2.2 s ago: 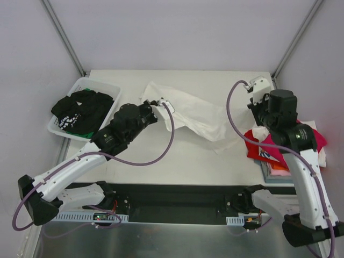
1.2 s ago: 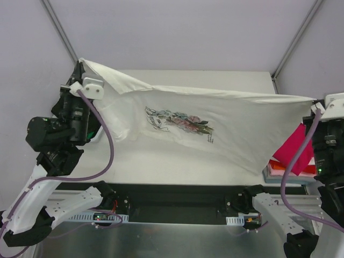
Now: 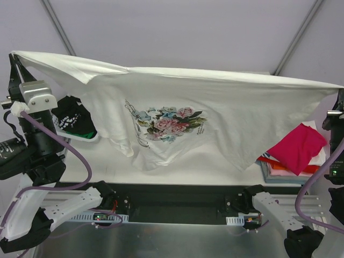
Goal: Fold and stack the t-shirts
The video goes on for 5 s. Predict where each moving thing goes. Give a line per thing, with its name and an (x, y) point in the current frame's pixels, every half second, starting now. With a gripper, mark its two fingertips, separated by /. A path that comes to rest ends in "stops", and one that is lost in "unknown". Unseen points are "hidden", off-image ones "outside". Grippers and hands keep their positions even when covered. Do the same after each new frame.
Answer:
white t-shirt with rose print: (178, 108) (182, 115) (178, 114) (174, 111) (172, 113) (170, 115) (174, 122) (181, 130) (177, 124) (178, 127) (179, 121)
robot's left gripper: (8, 53)/(10, 53) (17, 64)/(19, 64) outside outside outside outside outside (54, 66)/(55, 66) (71, 69)/(72, 69) (95, 73)/(96, 74) (104, 55)/(105, 55)
robot's right gripper: (343, 86)/(343, 86) (339, 93)/(339, 93) outside outside outside outside (341, 80)/(341, 80) (302, 84)/(302, 84) (291, 85)/(291, 85) (277, 89)/(277, 89) (264, 75)/(264, 75)

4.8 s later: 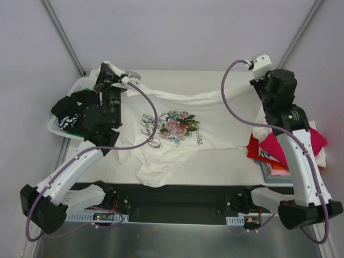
white t-shirt with rose print: (178, 124) (182, 115) (185, 107) (183, 113) (181, 116) stops
robot's left gripper: (103, 63)/(104, 63) (110, 44)/(111, 44) (119, 47)/(120, 47) (112, 43)/(126, 52) (113, 67)/(128, 78) (138, 109)/(148, 125) (141, 130)/(149, 147) (140, 139)/(147, 157) (142, 143)/(148, 161) (147, 142)/(152, 158) (149, 145)/(152, 156)
robot's right gripper: (268, 81)/(268, 81) (262, 66)/(262, 66) (254, 57)/(254, 57) (248, 64)/(255, 60) (241, 86)/(257, 76) (232, 118)/(245, 108) (230, 137)/(240, 126) (230, 144)/(240, 134) (230, 145)/(239, 135) (233, 143)/(241, 135) (233, 143)/(239, 137)

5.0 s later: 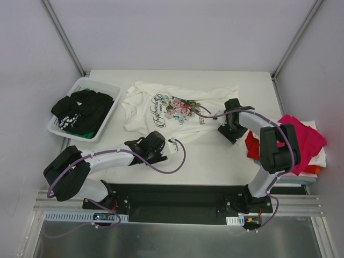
white t-shirt with rose print: (181, 116) (181, 116) (181, 116) (181, 117) (182, 119) (181, 124) (181, 128) (180, 131) stops
robot's left gripper: (149, 145)/(152, 156) (150, 147)/(152, 155) (150, 152)/(150, 152) (143, 136)/(143, 137) (134, 133)/(135, 133) (133, 142)/(133, 143) (131, 155)/(132, 156) (131, 161)/(131, 165) (132, 148)/(136, 164) (135, 118)/(144, 134) (138, 105)/(147, 120)
robot's right gripper: (233, 143)/(239, 137) (234, 143)/(238, 140) (238, 143)/(238, 143) (243, 143)/(243, 143) (246, 149)/(246, 149) (246, 158)/(246, 158) (243, 160)/(243, 160) (244, 163)/(244, 162) (239, 159)/(248, 150) (229, 134)/(243, 124) (226, 123)/(239, 113)

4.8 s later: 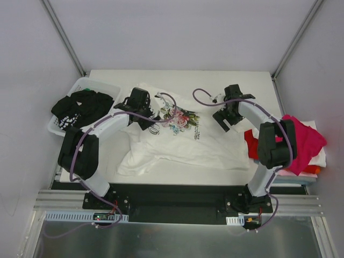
white t-shirt with rose print: (180, 132) (180, 132) (180, 132) (180, 132) (180, 132) (180, 132) (180, 131) (181, 130) (183, 128) (184, 127) (185, 126)
robot's left gripper: (138, 108)/(148, 123) (136, 98)/(147, 112) (140, 86)/(151, 99) (141, 85)/(152, 97) (140, 94)/(151, 106) (140, 95)/(150, 107) (140, 94)/(151, 107) (146, 87)/(156, 100) (148, 87)/(157, 100) (148, 91)/(157, 104) (149, 90)/(158, 103)
robot's right gripper: (227, 130)/(240, 120) (226, 115)/(239, 104) (230, 111)/(240, 103) (231, 109)/(237, 104) (230, 115)/(238, 109) (231, 114)/(238, 108) (232, 107)/(234, 106) (235, 106)/(235, 106) (240, 93)/(240, 93) (244, 84)/(244, 84) (239, 91)/(247, 85)

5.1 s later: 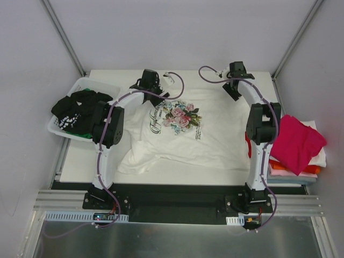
robot's left gripper: (150, 88)/(159, 100) (154, 89)/(162, 101) (158, 92)/(161, 97) (159, 89)/(159, 90) (154, 73)/(161, 82) (147, 85)/(155, 97) (138, 96)/(149, 111) (144, 109)/(152, 125) (147, 116)/(153, 131) stops
robot's right gripper: (239, 98)/(246, 91) (240, 98)/(247, 93) (242, 102)/(247, 97) (242, 105)/(247, 100) (241, 107)/(246, 103) (240, 110)/(246, 106) (230, 123)/(243, 111) (223, 129)/(235, 118) (221, 135)/(232, 125) (223, 133)/(233, 123) (224, 135)/(235, 125)

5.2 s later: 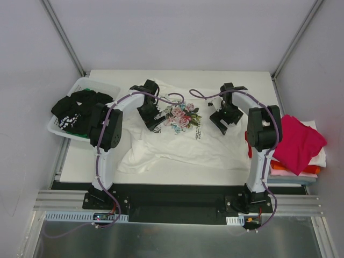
white t-shirt with rose print: (185, 126) (185, 121) (185, 116) (185, 113) stops
robot's left gripper: (145, 117)/(152, 130) (144, 111)/(152, 123) (144, 105)/(153, 117) (144, 98)/(153, 111) (144, 90)/(155, 103) (136, 124)/(144, 141) (135, 137)/(142, 154) (142, 143)/(148, 160) (148, 147)/(153, 162) (149, 143)/(154, 159) (143, 143)/(147, 159)
robot's right gripper: (224, 134)/(235, 124) (224, 126)/(235, 116) (224, 121)/(235, 111) (225, 113)/(237, 102) (223, 119)/(234, 106) (230, 140)/(242, 127) (232, 143)/(244, 131) stops

